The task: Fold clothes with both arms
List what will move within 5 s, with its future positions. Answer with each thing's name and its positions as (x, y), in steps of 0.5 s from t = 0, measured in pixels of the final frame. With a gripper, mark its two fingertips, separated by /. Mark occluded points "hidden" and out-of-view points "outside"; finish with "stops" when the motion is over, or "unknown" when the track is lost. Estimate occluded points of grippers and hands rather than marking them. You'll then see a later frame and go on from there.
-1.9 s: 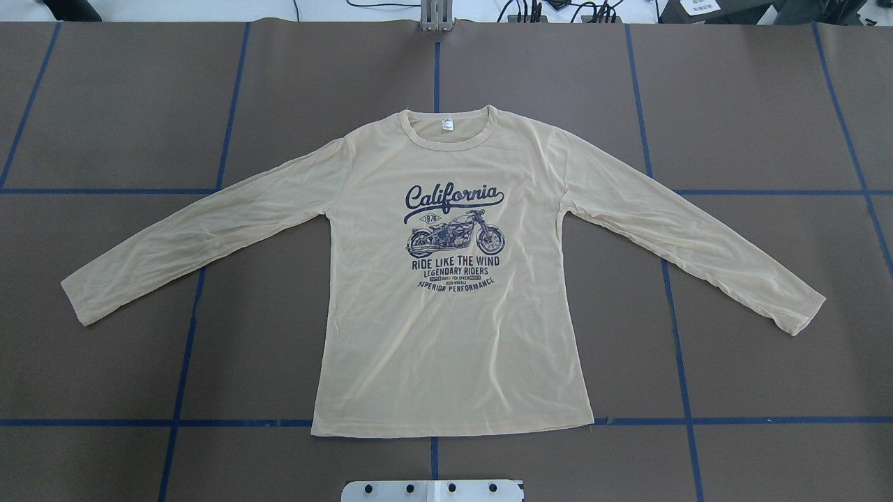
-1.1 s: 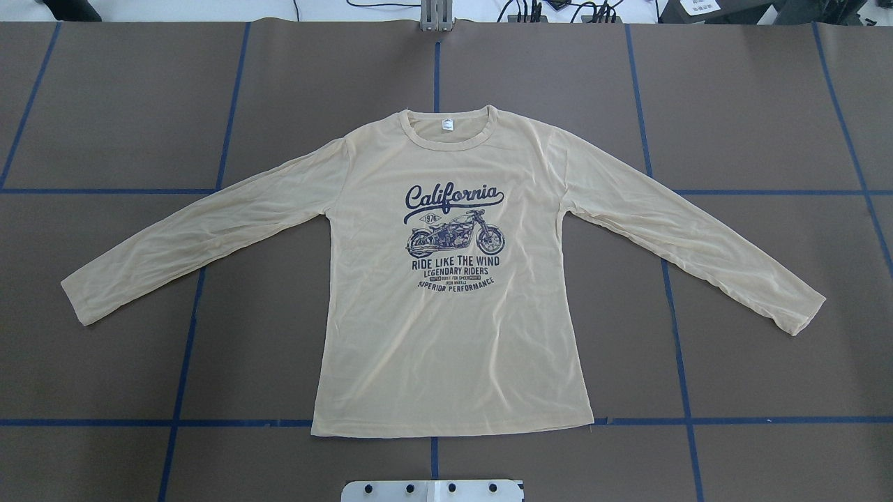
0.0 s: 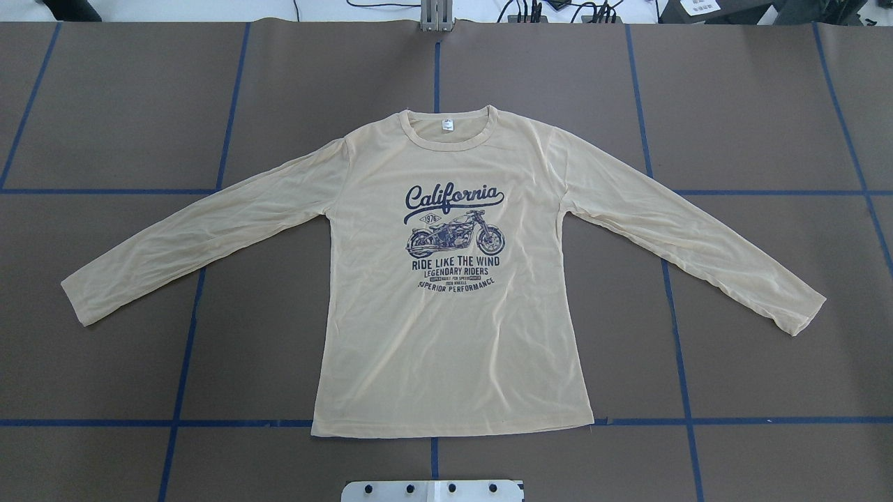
robot's right gripper: outside outside (819, 194)/(860, 176) (817, 257)/(860, 248) (798, 289)/(841, 280) (805, 302)/(843, 293) (797, 303)/(829, 294) (795, 304)/(825, 296) (801, 302)/(815, 298) (801, 295)/(802, 295) (763, 252)/(764, 252)

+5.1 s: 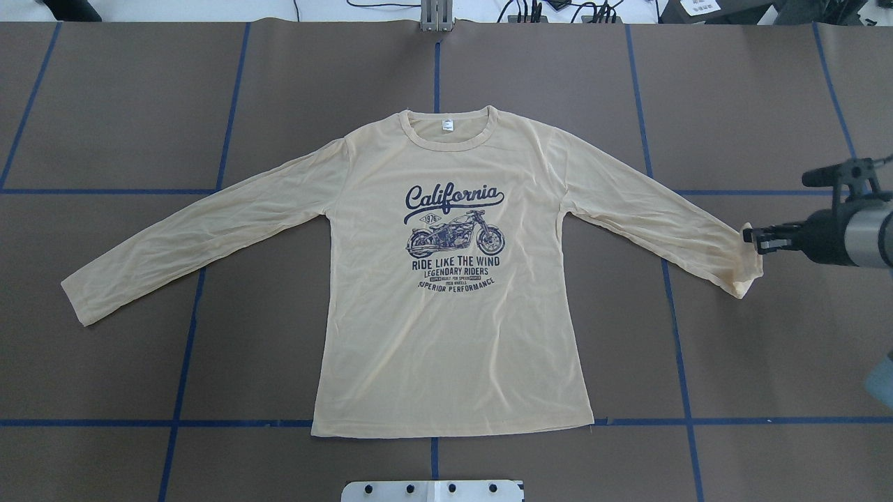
cream long-sleeve shirt: (442, 262) (432, 262) (423, 263) (415, 265) stops
robot's left gripper: outside outside outside outside outside outside outside outside outside/(28, 203) (31, 230)/(77, 238) (38, 248)/(81, 254)
robot's right gripper: (744, 236)/(745, 236) (630, 161)/(631, 161) (496, 120)/(498, 120) (378, 120)/(379, 120) (332, 138)/(334, 138) (308, 145)/(329, 145) (292, 128)/(349, 129) (386, 109)/(445, 112) (564, 130)/(625, 125) (719, 163)/(781, 149) (770, 168)/(832, 151)

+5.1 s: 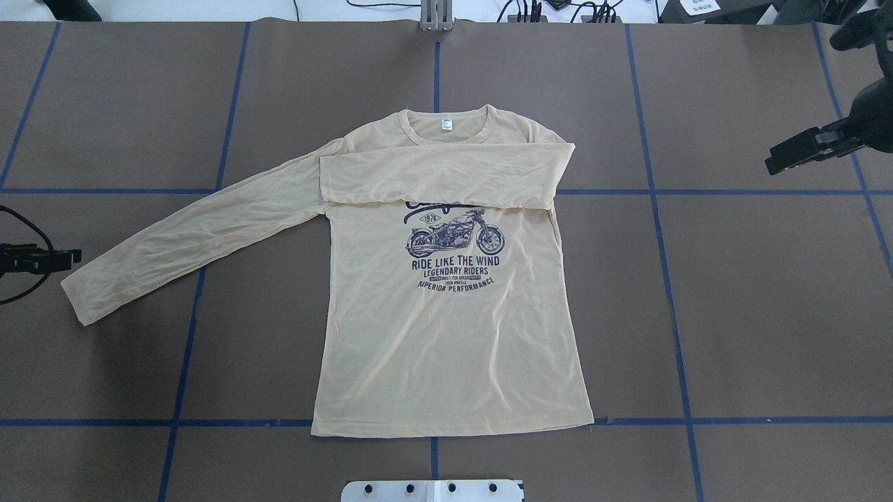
cream long-sleeve shirt: (413, 265) (413, 265) (413, 265) (413, 265) (413, 265) (413, 265) (414, 265) (425, 267) (435, 268) (441, 269) (446, 271)
robot's left gripper: (41, 251)/(82, 257) (57, 266)/(93, 272) (62, 274)/(94, 280) (65, 279)/(95, 285) (67, 281)/(91, 286) (81, 282)/(84, 282) (101, 267)/(102, 267) (201, 205)/(202, 205) (331, 146)/(332, 146) (427, 115)/(428, 115) (493, 123)/(494, 122)

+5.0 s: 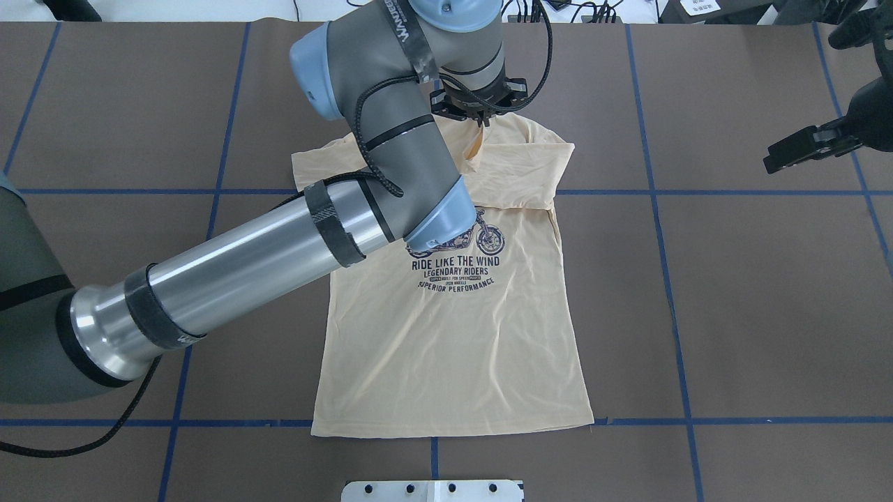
robot's left gripper: (490, 122)/(492, 121) (517, 141)/(519, 141) (528, 154)/(565, 141) (500, 166)/(555, 154) (374, 214)/(428, 213) (299, 281)/(351, 287) (294, 362)/(345, 363) (306, 410)/(350, 407) (311, 427)/(350, 423) (322, 427)/(342, 425) (331, 425)/(333, 425)
robot's right gripper: (768, 166)/(830, 150) (768, 166)/(830, 150) (767, 166)/(829, 151) (713, 174)/(775, 164) (606, 230)/(667, 229) (545, 323)/(606, 324) (544, 351)/(605, 350) (544, 351)/(605, 351) (544, 351)/(605, 351) (544, 351)/(605, 350) (551, 355)/(611, 354)

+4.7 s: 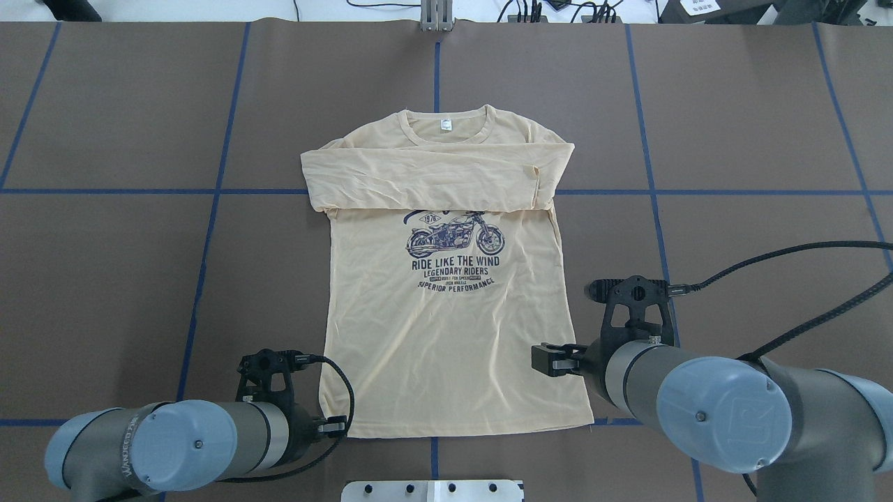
cream long-sleeve shirt: (446, 272) (446, 272) (446, 272) (446, 272) (446, 272) (446, 272) (447, 273) (448, 297) (447, 334) (445, 313) (444, 293)
robot's left gripper: (331, 425)/(335, 425) (331, 425)/(332, 425) (332, 426)/(334, 426) (333, 426)/(335, 425) (333, 426)/(335, 426) (333, 426)/(335, 426) (334, 426)/(335, 426) (327, 433)/(329, 432) (290, 489)/(292, 489) (298, 423)/(300, 423) (321, 304)/(323, 304)
robot's right gripper: (544, 351)/(605, 350) (556, 363)/(615, 360) (558, 387)/(610, 383) (563, 409)/(602, 406) (568, 415)/(600, 412) (575, 415)/(589, 413) (579, 413)/(581, 412) (580, 430)/(583, 430) outside/(596, 501) (592, 419)/(594, 418) (560, 297)/(562, 297)

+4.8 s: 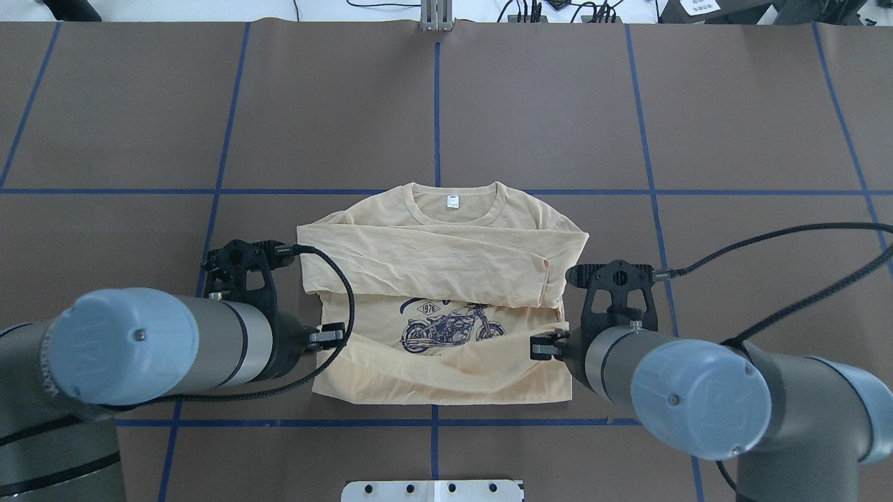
cream long-sleeve shirt: (444, 298) (444, 284) (444, 271) stops
robot's left gripper: (324, 338)/(326, 338) (308, 251)/(310, 251) (319, 206)/(321, 206) (320, 198)/(321, 197) (328, 196)/(330, 196) (322, 194)/(347, 191) (296, 212)/(347, 210) (299, 290)/(349, 290) (308, 330)/(357, 331) (322, 336)/(355, 337) (328, 336)/(346, 337)
robot's right gripper: (558, 333)/(561, 333) (560, 250)/(562, 250) (561, 223)/(564, 223) (552, 214)/(554, 214) (552, 211)/(554, 211) (540, 199)/(571, 201) (536, 197)/(591, 197) (547, 202)/(603, 202) stops

